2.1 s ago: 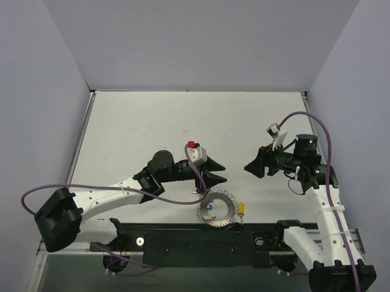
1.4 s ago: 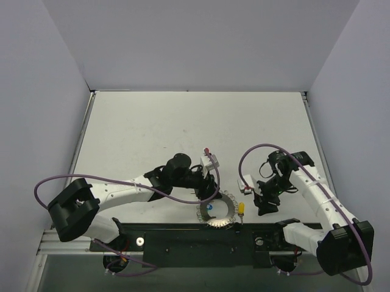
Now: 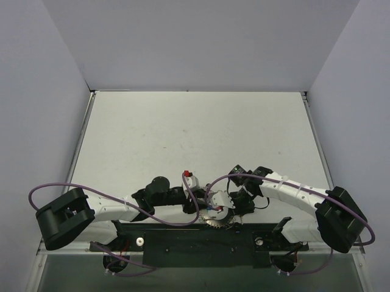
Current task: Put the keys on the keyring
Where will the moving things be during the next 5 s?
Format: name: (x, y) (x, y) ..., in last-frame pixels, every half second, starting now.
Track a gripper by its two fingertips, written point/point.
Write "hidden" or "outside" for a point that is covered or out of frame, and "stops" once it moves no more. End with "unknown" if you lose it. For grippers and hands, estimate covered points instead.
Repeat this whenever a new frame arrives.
robot's left gripper: (208, 196)/(210, 205) (207, 196)/(210, 205) (207, 196)/(209, 205) (207, 195)/(209, 204) (207, 195)/(209, 204) (206, 195)/(208, 204) (205, 195)/(207, 204) (205, 195)/(207, 204) (214, 192)/(216, 200) (222, 193)/(223, 199) (225, 195)/(226, 200)
robot's right gripper: (241, 215)/(239, 209) (240, 214)/(238, 210) (241, 216)/(239, 212) (244, 217)/(242, 211) (243, 219)/(241, 213) (241, 217)/(239, 213) (240, 215)/(239, 213) (241, 211)/(240, 209) (239, 202)/(238, 200) stops

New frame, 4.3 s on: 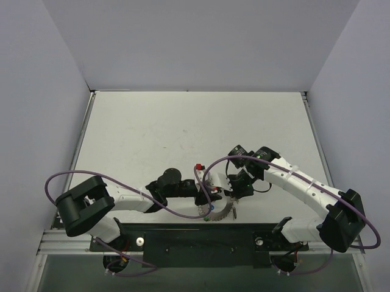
metal keyring disc with tagged keys: (216, 204) (216, 204) (216, 204) (228, 195) (237, 188) (233, 189) (228, 190) (222, 191) (221, 193) (219, 193) (217, 193)
robot's left gripper: (221, 191)/(222, 197) (224, 193)/(225, 199) (225, 195)/(226, 200) (217, 181)/(218, 187) (210, 171)/(211, 178) (207, 178)/(208, 185) (210, 177)/(211, 184) (214, 180)/(214, 184) stops
robot's right gripper: (237, 199)/(237, 197) (237, 200)/(236, 198) (237, 199)/(236, 198) (235, 190)/(235, 188) (241, 180)/(240, 178) (239, 179)/(238, 177) (231, 180)/(230, 178) (224, 181)/(223, 179) (223, 181)/(222, 179) (219, 179)/(217, 177) (217, 179)/(216, 177)

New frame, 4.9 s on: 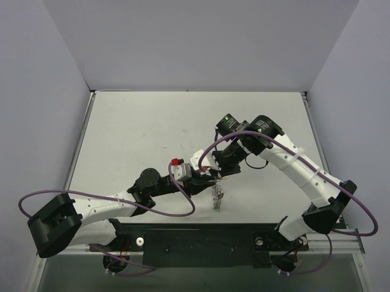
metal keyring disc with tagged keys: (217, 192) (214, 195) (213, 192) (209, 186) (207, 186) (207, 192) stops
robot's left gripper: (214, 178)/(215, 182) (215, 181)/(215, 181) (212, 178)/(212, 178) (207, 168)/(207, 168) (206, 175)/(206, 175) (206, 179)/(206, 179) stops
robot's right gripper: (217, 179)/(216, 177) (215, 179)/(214, 177) (215, 179)/(214, 177) (222, 179)/(221, 177) (217, 173)/(215, 162) (208, 172)/(208, 165) (212, 174)/(213, 164) (212, 180)/(213, 169) (212, 180)/(214, 169) (212, 173)/(215, 163) (215, 175)/(217, 163)

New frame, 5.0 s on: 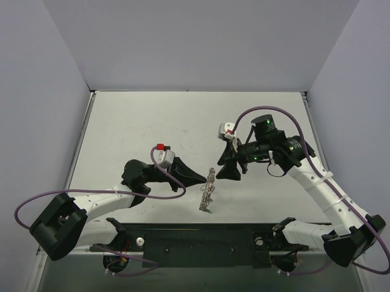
robot's right gripper: (216, 176)/(217, 164) (214, 185)/(213, 181) (214, 187)/(213, 181) (215, 188)/(214, 181) (211, 187)/(210, 179) (219, 192)/(217, 183) (219, 201)/(215, 189) (212, 195)/(210, 182) (216, 194)/(214, 180) (217, 194)/(214, 180) (214, 197)/(212, 185)

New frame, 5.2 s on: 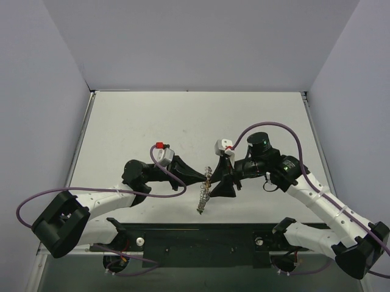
robot's right gripper: (210, 194)/(209, 182) (208, 183)/(209, 171) (211, 176)/(213, 167) (213, 181)/(213, 174) (210, 182)/(210, 176) (209, 180)/(209, 173) (209, 180)/(209, 172) (208, 175)/(208, 168) (207, 177)/(207, 172) (206, 177)/(206, 174) (209, 177)/(209, 175)

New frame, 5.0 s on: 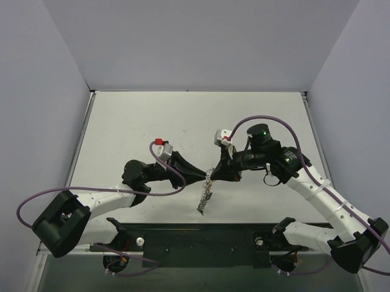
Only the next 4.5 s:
metal keyring disc with tagged keys: (206, 190) (213, 193) (215, 195) (214, 196) (213, 194) (211, 191) (208, 187) (206, 183) stops
robot's left gripper: (206, 174)/(206, 177) (209, 173)/(208, 180) (213, 182)/(213, 186) (212, 177)/(212, 181) (212, 180)/(212, 184) (213, 181)/(213, 184) (213, 182)/(213, 182) (206, 171)/(206, 171) stops
robot's right gripper: (211, 178)/(211, 176) (220, 183)/(220, 181) (217, 185)/(218, 183) (217, 185)/(217, 183) (216, 184)/(216, 182) (214, 184)/(214, 182) (214, 184)/(214, 182) (213, 174)/(215, 167) (210, 168)/(212, 163) (211, 172)/(212, 169)

